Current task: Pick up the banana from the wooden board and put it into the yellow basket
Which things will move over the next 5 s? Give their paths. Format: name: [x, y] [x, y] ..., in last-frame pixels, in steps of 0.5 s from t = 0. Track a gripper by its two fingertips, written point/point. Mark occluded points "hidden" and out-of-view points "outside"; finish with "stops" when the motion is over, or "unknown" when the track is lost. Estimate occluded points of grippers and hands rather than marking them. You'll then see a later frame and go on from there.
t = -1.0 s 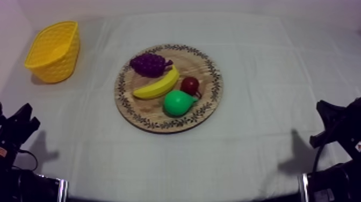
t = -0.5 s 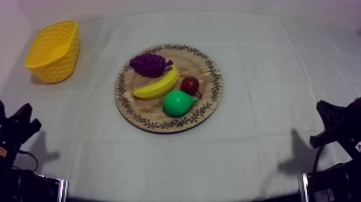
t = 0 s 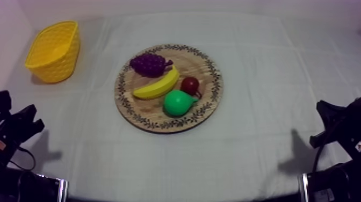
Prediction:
yellow toy banana: [159, 86] [159, 86] [159, 86] [159, 86] [159, 86] [159, 86] [159, 86] [158, 86] [157, 81] [158, 62] [141, 47]
robot's left gripper: [34, 108]/[35, 108] [38, 81]/[38, 81] [88, 31]/[88, 31] [169, 29]/[169, 29] [162, 41]/[162, 41] [159, 45]/[159, 46] [147, 54]/[154, 66] [151, 78]/[159, 91] [155, 83]/[163, 95] [158, 74]/[164, 83] [146, 33]/[155, 44]

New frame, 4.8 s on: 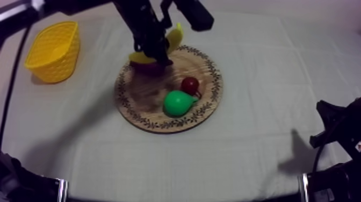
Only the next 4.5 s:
yellow toy banana: [159, 50] [114, 42] [68, 35] [44, 36] [50, 50] [53, 56] stops
robot's left gripper: [155, 50]/[163, 60] [112, 18]/[122, 27] [57, 26]/[67, 30] [37, 36]/[47, 37] [39, 41]/[55, 41] [40, 35]/[48, 35] [46, 38]/[48, 38] [37, 84]/[37, 84] [34, 114]/[34, 114] [34, 111]/[35, 110]

